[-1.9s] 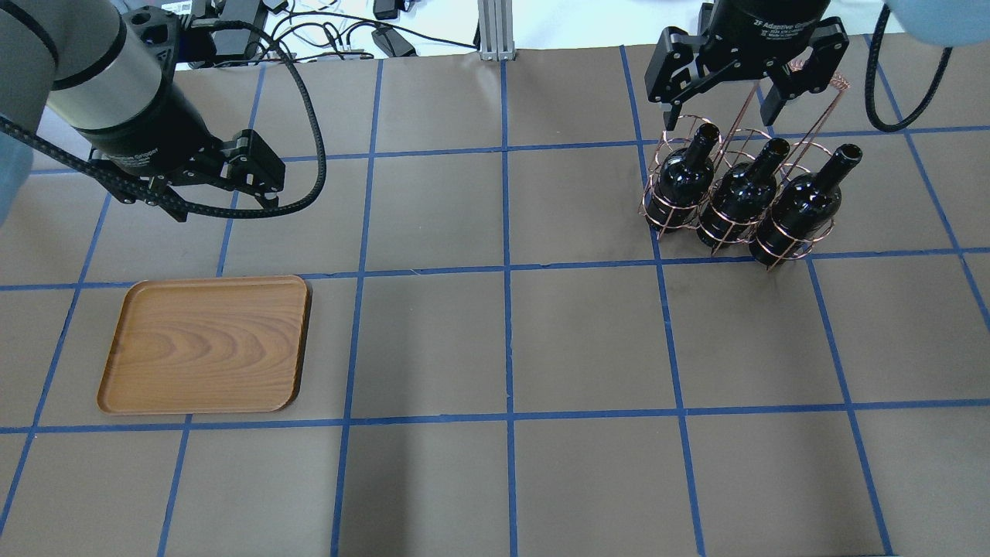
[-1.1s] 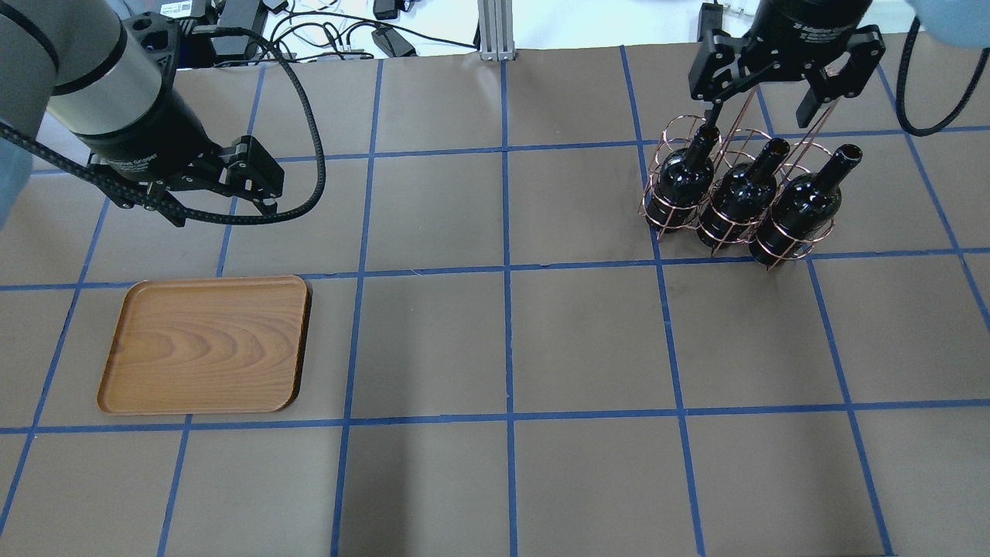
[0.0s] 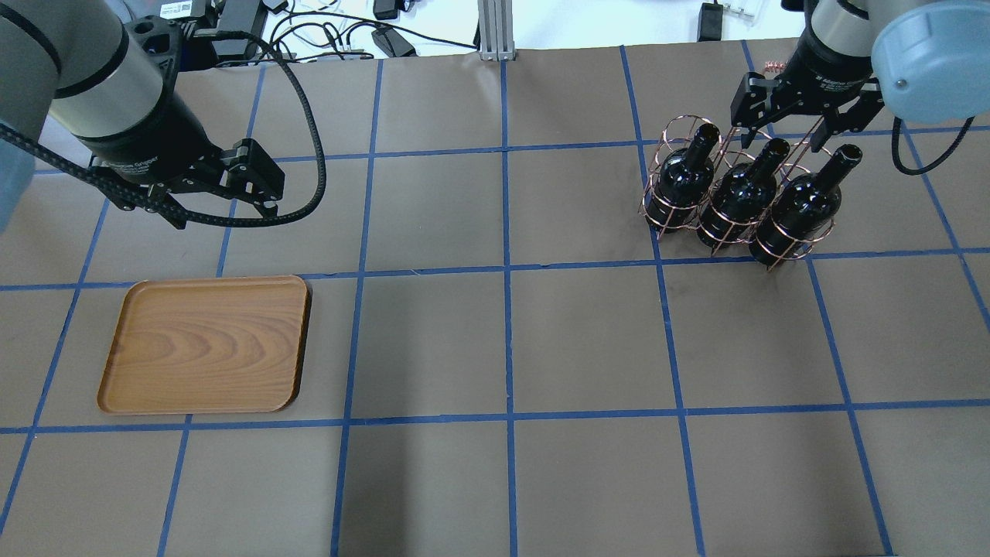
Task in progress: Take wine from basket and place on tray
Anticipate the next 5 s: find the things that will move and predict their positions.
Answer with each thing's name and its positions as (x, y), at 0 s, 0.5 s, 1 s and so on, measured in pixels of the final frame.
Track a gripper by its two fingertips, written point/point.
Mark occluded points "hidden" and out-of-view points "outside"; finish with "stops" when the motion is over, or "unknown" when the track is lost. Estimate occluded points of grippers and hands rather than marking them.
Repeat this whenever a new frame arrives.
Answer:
dark wine bottle: (742, 193) (742, 193) (742, 193) (749, 181) (746, 166) (720, 163) (681, 167) (572, 212) (502, 231) (464, 247) (455, 251)
robot's left gripper: (188, 221)/(271, 215) (188, 221)/(271, 215) (188, 221)/(271, 216) (187, 221)/(270, 216) (186, 221)/(269, 215) (181, 220)/(264, 214) (162, 215)/(247, 208) (104, 214)/(193, 203) (91, 216)/(179, 203) stops
robot's right gripper: (746, 141)/(811, 145) (745, 146)/(804, 149) (747, 155)/(785, 158) (757, 143)/(782, 145) (786, 97)/(814, 98) (791, 80)/(825, 82) (687, 106)/(721, 111) (568, 154)/(599, 161) (485, 184)/(513, 191) (448, 203)/(475, 210) (440, 209)/(466, 217)

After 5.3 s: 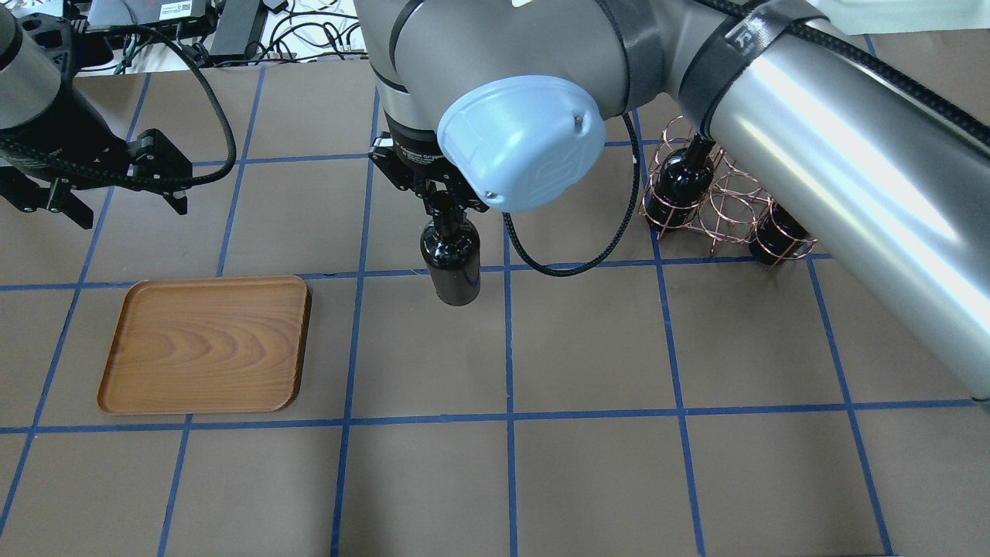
dark wine bottle: (450, 254) (443, 258) (444, 268) (442, 278) stops
robot's left gripper: (93, 220)/(180, 207) (92, 220)/(180, 207) (92, 221)/(180, 209) (93, 223)/(180, 210) (93, 223)/(181, 210) (100, 222)/(186, 209) (102, 221)/(187, 208) (122, 215)/(206, 203) (200, 198)/(281, 196) (303, 202)/(380, 210) (373, 208)/(443, 216)
robot's right gripper: (436, 210)/(462, 217) (423, 217)/(448, 224) (422, 231)/(445, 237) (417, 246)/(439, 253) (418, 248)/(441, 255) (420, 250)/(443, 257) (406, 240)/(460, 255) (438, 198)/(508, 213) (542, 156)/(622, 159) (631, 126)/(714, 125) (651, 125)/(736, 125)

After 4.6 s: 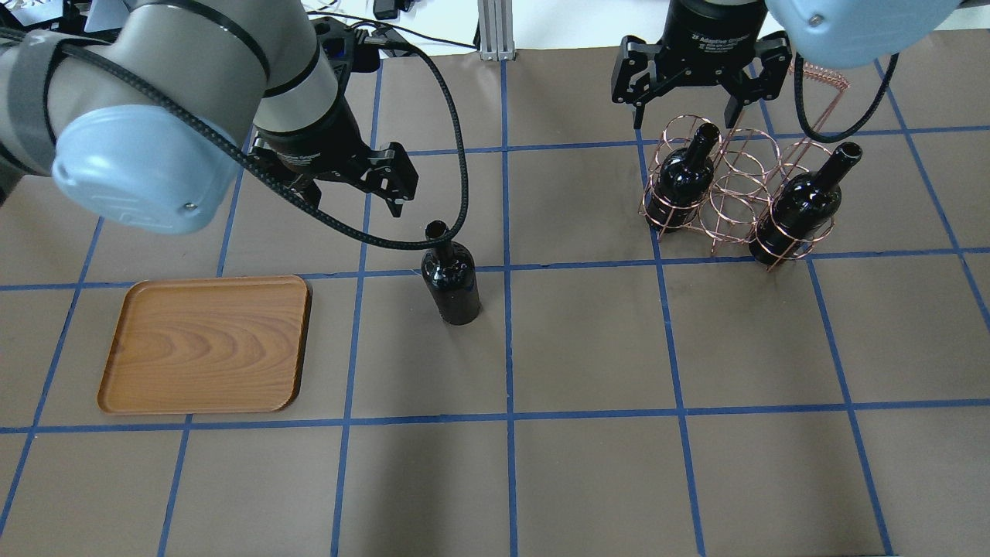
dark wine bottle: (449, 278) (449, 278) (449, 278) (449, 278) (447, 278) (450, 276) (442, 266) (359, 221) (237, 221) (180, 272) (172, 289)
robot's left gripper: (316, 202)/(391, 210) (381, 209)/(451, 218) (401, 217)/(466, 227) (405, 233)/(460, 242) (416, 242)/(449, 248) (423, 242)/(450, 247) (425, 236)/(447, 239) (331, 181)/(355, 184) (189, 175)/(213, 178) (121, 230)/(143, 233) (113, 248)/(135, 250)

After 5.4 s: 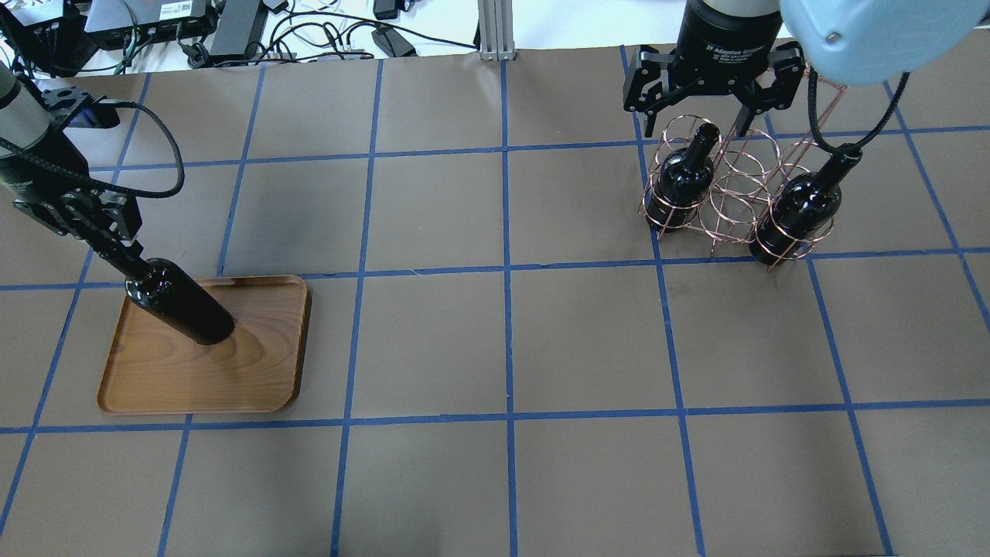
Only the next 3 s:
robot's left gripper: (108, 251)/(135, 253) (87, 248)/(144, 249) (85, 197)/(165, 193) (145, 169)/(230, 163) (188, 169)/(271, 165) (186, 183)/(271, 180) (187, 191)/(272, 188)

